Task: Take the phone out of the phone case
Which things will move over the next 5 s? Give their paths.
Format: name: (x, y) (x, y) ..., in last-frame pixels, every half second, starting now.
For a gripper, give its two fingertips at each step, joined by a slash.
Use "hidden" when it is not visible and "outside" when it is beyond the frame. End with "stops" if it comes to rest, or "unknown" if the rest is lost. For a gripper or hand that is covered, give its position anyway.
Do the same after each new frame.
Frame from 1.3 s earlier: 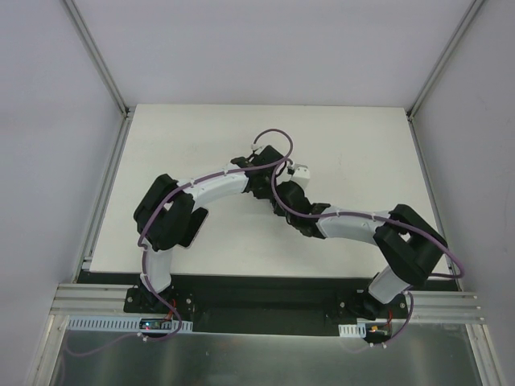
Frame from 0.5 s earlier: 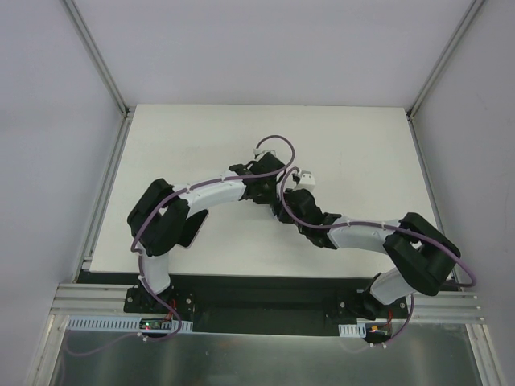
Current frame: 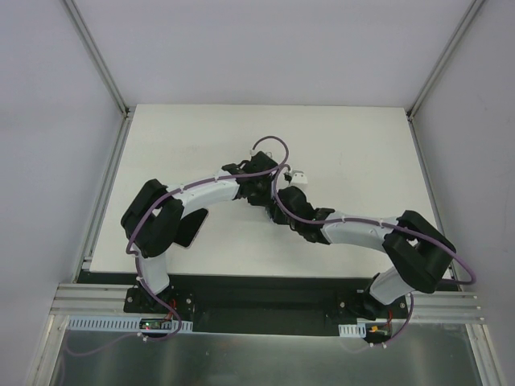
lavender phone case: hidden hidden hidden (290, 194) (319, 189) (336, 172) (330, 159) (318, 153) stops
black phone: hidden hidden hidden (246, 220) (243, 190) (245, 160) (245, 155) (241, 157) hidden (241, 157) (241, 157)
robot's left gripper: (264, 206)/(266, 206) (264, 206)/(265, 206) (254, 222)/(255, 222) (249, 222)/(250, 222) (245, 197)/(246, 197) (251, 155)/(252, 155) (238, 155)/(239, 155) (237, 160)/(255, 165) (209, 184)/(236, 188) (185, 229)/(213, 229) (177, 229)/(205, 228)
robot's right gripper: (276, 210)/(278, 210) (276, 209)/(282, 210) (287, 208)/(292, 210) (299, 210)/(303, 211) (327, 207)/(330, 208) (350, 190)/(353, 192) (319, 164)/(321, 165) (321, 166)/(336, 177) (328, 186)/(345, 196) (324, 192)/(342, 200) (323, 192)/(341, 200)

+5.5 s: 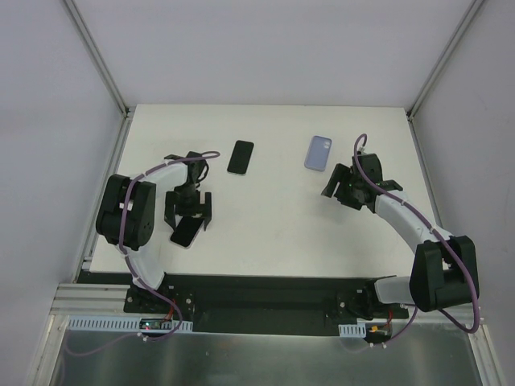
black phone in pale pink case: (189, 225) (189, 225) (189, 225) (189, 226) (189, 226) (189, 226) (208, 222) (243, 219) (262, 222) stops
robot's left gripper: (179, 229)/(206, 228) (174, 220)/(201, 218) (175, 222)/(202, 222) (181, 223)/(207, 223) (178, 224)/(204, 224) (178, 227)/(204, 227) (193, 226)/(215, 225) (243, 220)/(264, 220) (253, 223)/(279, 221) (231, 208)/(257, 203) (224, 217)/(250, 213)
robot's right gripper: (324, 193)/(342, 201) (324, 191)/(342, 199) (324, 192)/(342, 199) (324, 191)/(342, 199) (324, 191)/(342, 198) (322, 191)/(340, 199) (321, 192)/(339, 200) (316, 194)/(334, 200) (311, 204)/(329, 211) (287, 212)/(305, 216) (270, 206)/(289, 209)

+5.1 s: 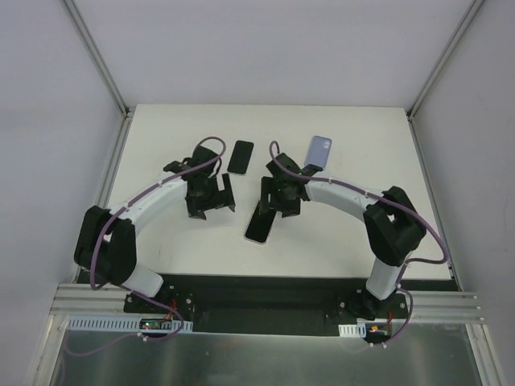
black phone in pale pink case: (262, 222) (262, 222) (263, 223) (264, 224) (265, 230) (260, 234) (257, 235) (256, 232) (253, 224) (255, 215) (257, 212)
robot's left gripper: (211, 217)/(237, 209) (206, 214)/(231, 206) (206, 214)/(231, 206) (208, 217)/(233, 208) (228, 222)/(248, 210) (249, 220)/(265, 208) (252, 225)/(261, 218) (257, 219)/(258, 218) (253, 211)/(254, 211) (255, 200)/(256, 200) (257, 199)/(257, 198)
robot's right gripper: (262, 212)/(283, 215) (250, 219)/(276, 222) (251, 219)/(277, 222) (254, 220)/(276, 221) (255, 228)/(275, 227) (250, 236)/(269, 232) (246, 234)/(264, 231) (246, 231)/(263, 229) (252, 218)/(271, 217) (276, 226)/(300, 230) (276, 226)/(300, 229)

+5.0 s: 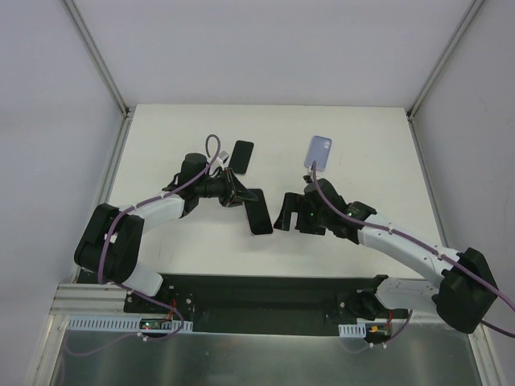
black phone in pale pink case: (257, 211) (257, 211) (257, 213) (256, 213) (254, 211) (253, 209) (250, 201) (248, 186) stops
robot's left gripper: (257, 199)/(258, 198) (257, 198)/(258, 198) (257, 200)/(258, 199) (256, 199)/(256, 198) (253, 198)/(254, 197) (252, 197)/(252, 196) (250, 187)/(250, 186) (244, 172)/(244, 171) stops
robot's right gripper: (275, 226)/(300, 229) (276, 226)/(303, 228) (278, 221)/(306, 221) (273, 225)/(300, 224) (270, 224)/(298, 222) (263, 227)/(288, 225) (246, 224)/(259, 225) (241, 212)/(245, 217) (249, 202)/(251, 208) (252, 200)/(253, 203) (254, 197)/(254, 200)

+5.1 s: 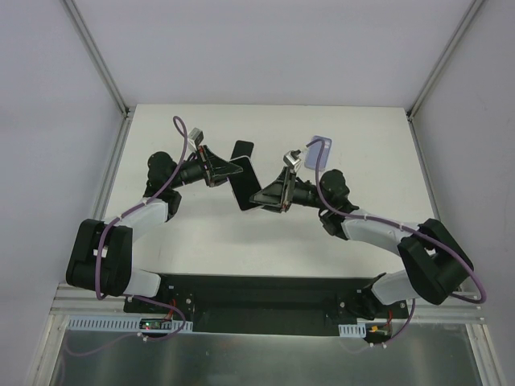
robot's left gripper: (241, 170)/(241, 169) (241, 174)/(239, 166) (249, 188)/(246, 178) (254, 180)/(253, 179) (254, 176)/(253, 175) (253, 174)/(252, 173) (252, 175)/(252, 175) (252, 176)/(252, 175) (252, 175)/(251, 174) (251, 173)/(251, 172) (251, 170)/(251, 169)
robot's right gripper: (250, 198)/(250, 202) (246, 203)/(246, 203) (248, 201)/(248, 202) (250, 199)/(251, 202) (260, 198)/(260, 200) (259, 194)/(259, 195) (261, 188)/(260, 190) (262, 191)/(261, 193) (260, 194)/(260, 194) (257, 194)/(257, 194) (257, 197)/(257, 197)

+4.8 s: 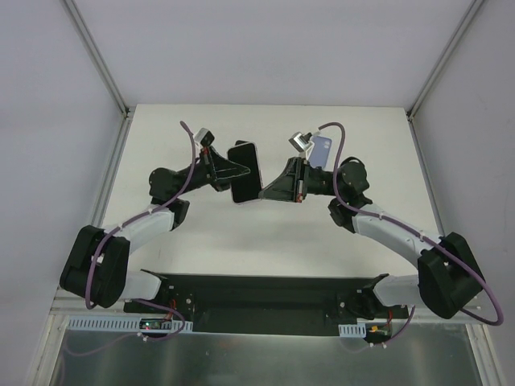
black phone in pale pink case: (245, 173) (248, 178) (251, 182) (254, 181) (254, 178) (254, 178) (254, 176) stops
robot's left gripper: (251, 169)/(250, 168) (255, 174)/(254, 173) (258, 177)/(258, 176) (260, 179)/(260, 178) (261, 175)/(261, 173) (261, 175)/(261, 173) (262, 173)/(262, 172) (262, 171)/(261, 170) stops
robot's right gripper: (257, 195)/(257, 195) (258, 202)/(257, 202) (257, 209)/(257, 209) (258, 215)/(258, 215) (253, 214)/(253, 213) (275, 200)/(281, 193) (267, 194)/(269, 193) (263, 188)/(262, 189) (264, 190)/(261, 191) (262, 192)/(261, 193) (260, 193)/(259, 193)

